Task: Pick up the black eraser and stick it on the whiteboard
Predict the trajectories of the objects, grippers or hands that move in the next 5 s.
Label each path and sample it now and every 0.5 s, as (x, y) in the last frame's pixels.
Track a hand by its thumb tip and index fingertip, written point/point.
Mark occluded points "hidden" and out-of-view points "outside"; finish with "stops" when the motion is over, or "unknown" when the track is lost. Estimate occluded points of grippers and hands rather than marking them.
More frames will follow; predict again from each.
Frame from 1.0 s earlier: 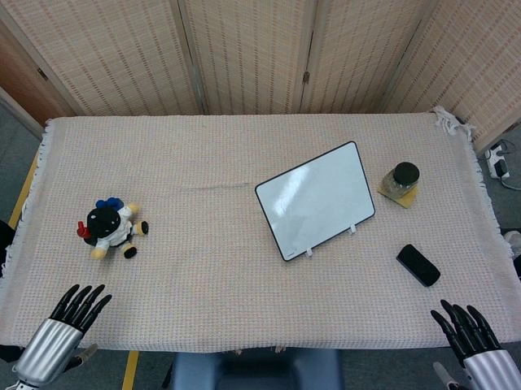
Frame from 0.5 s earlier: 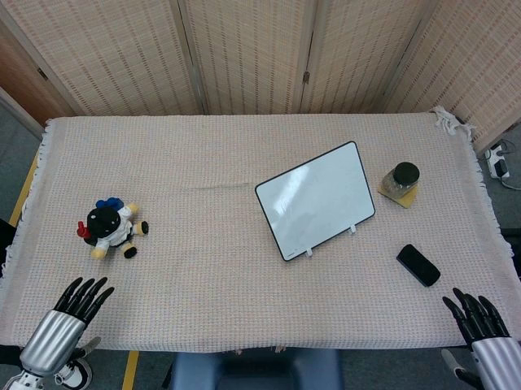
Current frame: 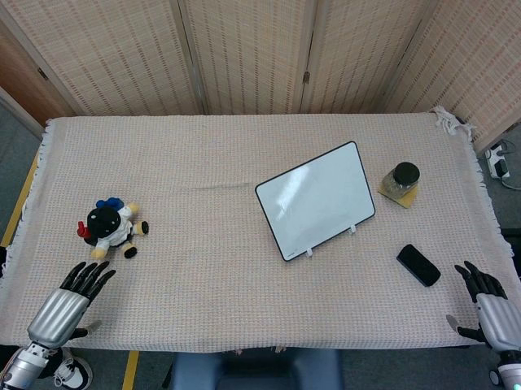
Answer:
black eraser: (418, 265) (418, 265) (418, 265) (418, 265) (418, 265) (418, 265) (418, 265) (419, 265) (421, 261) (411, 245) (379, 215)
right robot hand: (447, 315)/(455, 266) (449, 294)/(459, 259) (439, 280)/(445, 254) (429, 280)/(436, 256) (419, 277)/(425, 254) (415, 274)/(421, 251) (414, 274)/(421, 252) (416, 274)/(423, 254) (420, 270)/(425, 254) (411, 256)/(416, 237) (384, 229)/(388, 204)

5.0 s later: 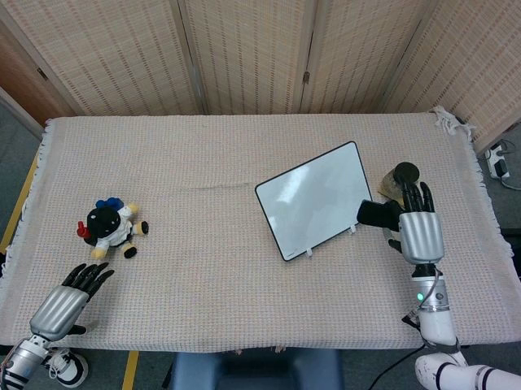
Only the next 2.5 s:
black eraser: (379, 215) (339, 207) (331, 204) (327, 201) stops
left robot hand: (99, 323)/(115, 271) (97, 320)/(113, 269) (94, 319)/(111, 266) (92, 317)/(108, 263) (89, 315)/(102, 262) (86, 313)/(95, 261)
right robot hand: (384, 229)/(388, 204) (344, 219)/(341, 196) (335, 214)/(332, 192) (335, 215)/(329, 175) (375, 252)/(373, 206) (426, 298)/(429, 248)

